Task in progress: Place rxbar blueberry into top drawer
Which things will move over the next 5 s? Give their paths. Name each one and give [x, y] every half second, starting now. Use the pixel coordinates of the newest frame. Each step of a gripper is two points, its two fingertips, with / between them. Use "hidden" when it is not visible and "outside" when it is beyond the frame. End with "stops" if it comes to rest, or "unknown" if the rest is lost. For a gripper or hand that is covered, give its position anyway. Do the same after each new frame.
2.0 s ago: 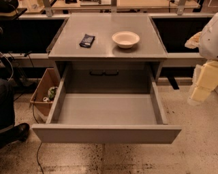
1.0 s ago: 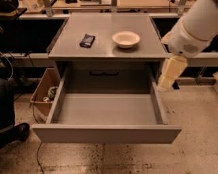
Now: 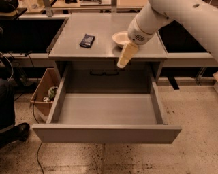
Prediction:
robot gripper: [120, 66]/[128, 31] [119, 66]/[127, 31] [111, 61]/[121, 29] [101, 54]/[112, 27] [93, 49]/[105, 25] [87, 47]/[100, 26] [82, 47]/[95, 27] [81, 47]/[93, 29] [81, 46]/[89, 32] [80, 45]/[85, 35] [80, 45]/[84, 36]

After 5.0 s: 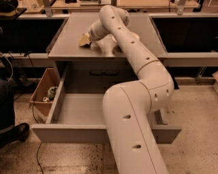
dark blue rxbar blueberry bar: [87, 40] [86, 40] [93, 40] [102, 39] [112, 39] [111, 45] [113, 62] [111, 83] [110, 95] [110, 101] [110, 103]
robot gripper: [80, 45]/[84, 36] [79, 44]/[84, 36] [86, 44]/[90, 36] [96, 45]/[100, 37] [106, 45]/[110, 38] [106, 52]/[110, 44] [108, 69]/[111, 60] [108, 90]/[110, 81] [107, 102]/[109, 93] [107, 107]/[109, 98] [106, 109]/[109, 100]

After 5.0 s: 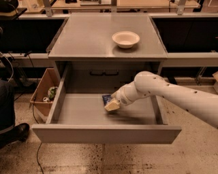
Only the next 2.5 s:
robot gripper: [106, 109]/[109, 100] [106, 109]/[110, 99] [106, 111]/[111, 98] [106, 112]/[117, 90] [112, 106]/[123, 81] [121, 96]/[130, 70]

